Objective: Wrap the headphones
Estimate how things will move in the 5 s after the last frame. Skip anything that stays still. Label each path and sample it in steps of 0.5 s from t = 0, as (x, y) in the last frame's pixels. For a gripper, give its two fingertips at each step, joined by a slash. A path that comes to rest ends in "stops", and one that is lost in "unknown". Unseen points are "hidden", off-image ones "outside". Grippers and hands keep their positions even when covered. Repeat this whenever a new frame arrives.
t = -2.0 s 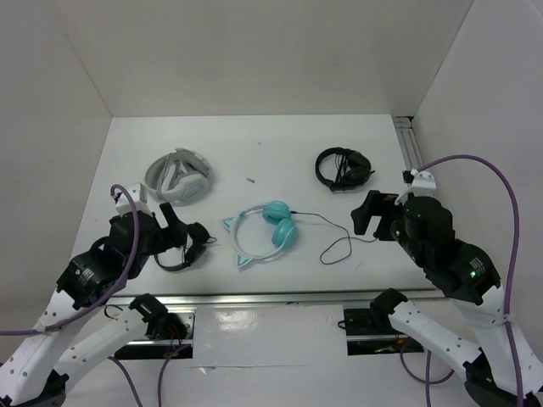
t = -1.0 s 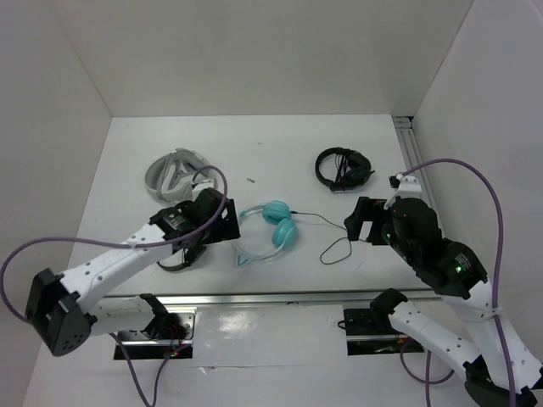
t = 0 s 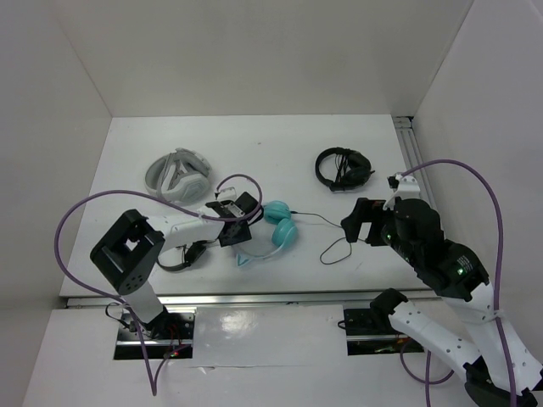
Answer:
teal cat-ear headphones with black cable: (264, 232) (260, 216) (256, 197) (209, 189) (201, 187) (199, 190) (199, 201) (245, 237) (268, 258) (265, 261) (264, 265)
robot's left gripper: (230, 242)/(243, 238) (240, 242)/(240, 242) (217, 203)/(218, 203) (160, 187)/(161, 187) (152, 186)/(153, 186) (151, 187)/(152, 187) (151, 195)/(152, 194) (206, 215)/(207, 215) (248, 232)/(248, 232) (247, 231)/(247, 232) (237, 228)/(237, 229)
robot's right gripper: (343, 221)/(374, 220) (340, 219)/(370, 218) (314, 223)/(336, 208) (290, 217)/(307, 197) (283, 216)/(299, 198) (275, 217)/(282, 208) (287, 207)/(287, 207) (298, 182)/(298, 182) (287, 209)/(287, 209) (282, 218)/(282, 218) (266, 223)/(271, 215)

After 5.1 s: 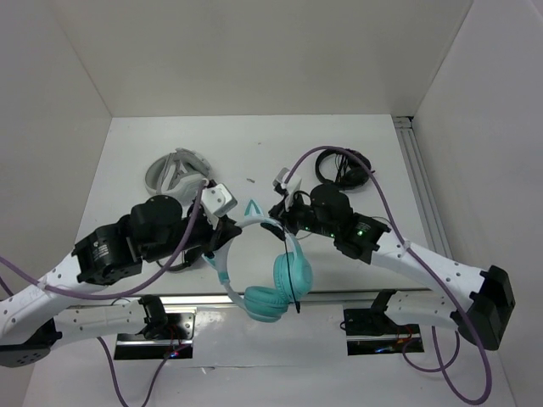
teal cat-ear headphones with black cable: (264, 266) (246, 236) (225, 204) (208, 176) (218, 171) (223, 184) (241, 222) (256, 242) (251, 239) (244, 231) (236, 223)
robot's left gripper: (240, 227)/(241, 228) (233, 213)/(233, 213) (176, 184)/(177, 184) (166, 182)/(167, 182) (175, 174)/(176, 174) (181, 183)/(182, 182) (209, 215)/(210, 215) (226, 227)/(226, 227) (218, 226)/(218, 226) (214, 227)/(215, 227) (198, 212)/(199, 212)
robot's right gripper: (260, 224)/(268, 213) (242, 222)/(251, 211) (250, 234)/(250, 234) (245, 258)/(245, 258) (263, 269)/(263, 269) (259, 261)/(259, 261) (272, 206)/(272, 206) (287, 185)/(287, 185) (283, 172)/(283, 172) (270, 174)/(270, 174) (253, 197)/(253, 197)

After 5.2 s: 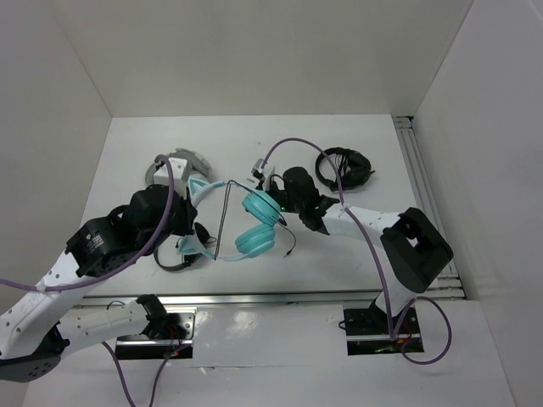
teal cat-ear headphones with black cable: (233, 220) (234, 197) (233, 181) (228, 182) (221, 182) (220, 189) (238, 215) (255, 241) (267, 256) (269, 255) (266, 259)
robot's left gripper: (194, 209)/(195, 210) (185, 182)/(186, 182) (192, 178)/(192, 178) (187, 182)/(188, 181) (185, 183)/(185, 183) (171, 187)/(172, 187) (205, 211)/(206, 212) (234, 235)/(235, 235) (243, 239)/(244, 239) (242, 239)/(243, 240) (238, 238)/(239, 238)
robot's right gripper: (246, 208)/(246, 208) (233, 233)/(233, 233) (232, 238)/(233, 236) (229, 244)/(231, 241) (229, 248)/(229, 248) (224, 279)/(224, 279) (243, 258)/(243, 258) (283, 237)/(284, 236) (291, 219)/(294, 215) (289, 217)/(293, 212) (286, 220)/(295, 209)

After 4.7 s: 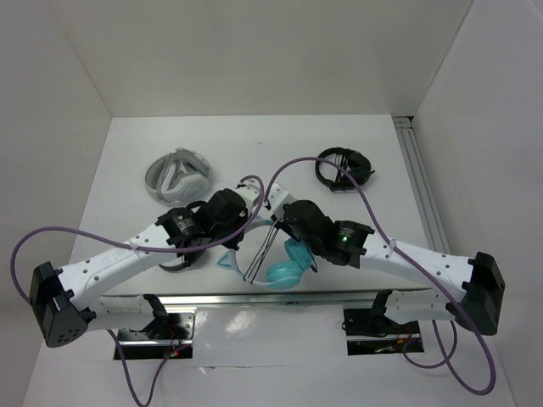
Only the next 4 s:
teal cat-ear headphones with black cable: (269, 254) (264, 264) (260, 260) (288, 243) (310, 232) (342, 227) (348, 226) stops
robot's left gripper: (241, 237)/(241, 237) (235, 243)/(235, 243) (229, 242)/(230, 243) (256, 229)/(257, 229) (278, 224)/(278, 225) (312, 222)/(313, 222) (312, 224)/(320, 224) (300, 216)/(328, 218) (197, 193)/(232, 189)
robot's right gripper: (289, 218)/(294, 212) (288, 217)/(301, 203) (296, 198)/(323, 182) (338, 156)/(376, 156) (342, 165)/(381, 164) (362, 156)/(402, 159) (360, 161)/(400, 164) (352, 163)/(391, 164) (366, 167)/(405, 166)

